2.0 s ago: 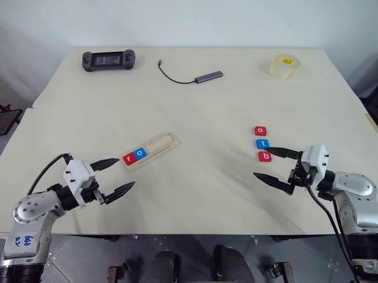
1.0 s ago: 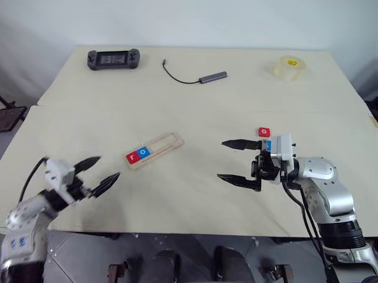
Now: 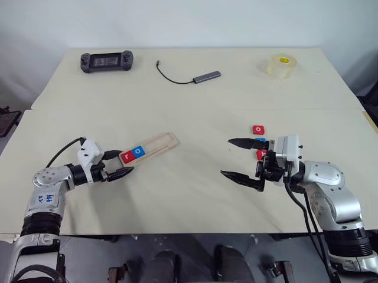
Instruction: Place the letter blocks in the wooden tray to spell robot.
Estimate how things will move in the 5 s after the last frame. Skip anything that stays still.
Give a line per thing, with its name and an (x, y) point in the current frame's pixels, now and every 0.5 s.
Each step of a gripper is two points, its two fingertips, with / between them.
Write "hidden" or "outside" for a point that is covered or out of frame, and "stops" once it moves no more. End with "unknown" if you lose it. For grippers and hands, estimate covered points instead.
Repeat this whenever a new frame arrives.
wooden tray: (148, 150) (174, 161) (205, 176) (206, 176) (202, 176) (206, 177) (206, 176) (205, 176) (204, 176) stops
red letter r block: (128, 157) (152, 163) (182, 172) (182, 172) (179, 172) (182, 173) (182, 172) (182, 172) (180, 172) stops
blue letter o block: (138, 152) (164, 160) (194, 172) (194, 173) (191, 173) (195, 173) (194, 173) stops
red letter b block: (263, 155) (265, 155) (265, 156) (266, 156) (261, 154) (267, 156) (266, 156) (265, 156) (266, 156) (272, 160) (268, 172)
left gripper: (123, 152)/(134, 168) (150, 156)/(156, 175) (181, 163)/(181, 185) (157, 152)/(159, 177) (155, 160)/(158, 187) (154, 163)/(160, 190) (154, 164)/(161, 192) (155, 164)/(162, 192) (157, 163)/(163, 191) (163, 159)/(169, 188) (166, 161)/(170, 190)
right gripper: (228, 141)/(220, 172) (249, 152)/(239, 180) (275, 165)/(261, 192) (327, 181)/(302, 200) (317, 156)/(292, 171) (286, 131)/(265, 139) (282, 137)/(261, 143) (275, 146)/(254, 152) (272, 154)/(253, 158) (278, 160)/(266, 164) (276, 172)/(258, 176)

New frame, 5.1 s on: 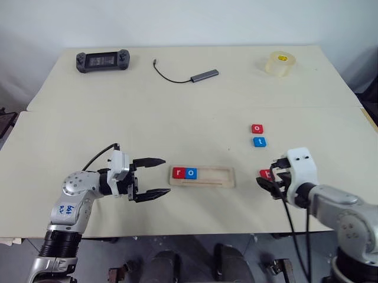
red letter b block: (266, 175) (266, 175) (268, 177) (244, 166) (207, 169) (203, 171) stops
left gripper: (166, 162)/(171, 190) (163, 164)/(167, 193) (165, 167)/(169, 198) (165, 166)/(169, 196) (163, 169)/(169, 199) (162, 169)/(169, 199) (163, 166)/(169, 196) (163, 165)/(169, 195) (162, 164)/(169, 193) (158, 160)/(165, 187) (158, 158)/(165, 185)
right gripper: (276, 174)/(256, 179) (275, 165)/(269, 182) (261, 171)/(261, 184) (237, 160)/(237, 172) (201, 163)/(200, 175) (197, 160)/(194, 182) (209, 161)/(208, 171) (199, 161)/(199, 163) (218, 160)/(214, 165) (308, 162)/(286, 181) (304, 148)/(281, 163)

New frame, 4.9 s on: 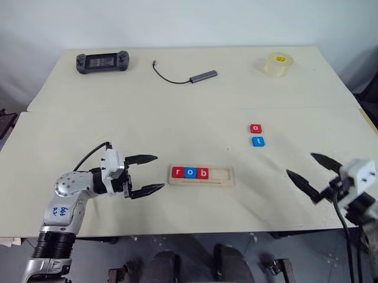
red letter o block: (256, 129) (259, 129) (258, 129) (256, 129) hidden (262, 169) (264, 175) (262, 174) (262, 175) (228, 169) (217, 173)
left gripper: (158, 157)/(165, 185) (159, 158)/(167, 185) (159, 160)/(167, 188) (159, 160)/(167, 188) (162, 159)/(170, 187) (165, 159)/(172, 187) (165, 160)/(171, 188) (164, 163)/(170, 191) stops
right gripper: (311, 153)/(286, 170) (279, 129)/(258, 137) (270, 129)/(250, 136) (262, 124)/(243, 130) (260, 123)/(250, 126) (268, 165)/(255, 169) (279, 165)/(260, 172) (262, 163)/(256, 182) (262, 169)/(262, 182) (228, 163)/(229, 176) (217, 164)/(218, 180)

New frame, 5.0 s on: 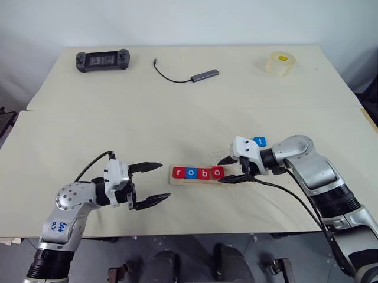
blue letter t block: (260, 141) hidden (260, 141) (259, 141) (258, 141) (261, 142) (265, 143) (261, 142) (260, 142) (259, 144) (259, 157)
left gripper: (163, 165)/(171, 194) (162, 163)/(170, 192) (162, 163)/(170, 192) (162, 162)/(171, 191) (164, 160)/(172, 189) stops
right gripper: (217, 164)/(218, 180) (227, 156)/(226, 176) (222, 170)/(222, 172) (219, 172)/(219, 174) (223, 172)/(223, 173) (226, 171)/(226, 173) (307, 151)/(283, 167) (299, 152)/(278, 162) (278, 144)/(261, 149) (265, 141)/(252, 145) (266, 151)/(255, 161)

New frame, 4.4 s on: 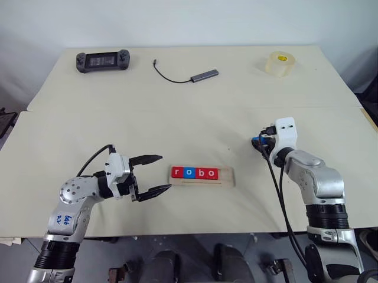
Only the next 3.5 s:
blue letter t block: (259, 141) (259, 154) (260, 167) (259, 177) (260, 176) (231, 169) (226, 174) (224, 174)
left gripper: (163, 157)/(172, 185) (165, 158)/(172, 186) (167, 159)/(173, 188) (168, 161)/(172, 190) (167, 163)/(172, 193) (168, 160)/(174, 190) stops
right gripper: (265, 139)/(252, 142) (266, 149)/(255, 158) (266, 159)/(258, 174) (263, 166)/(260, 186) (258, 170)/(259, 183) (230, 162)/(230, 176) (224, 163)/(226, 186) (238, 169)/(239, 176)

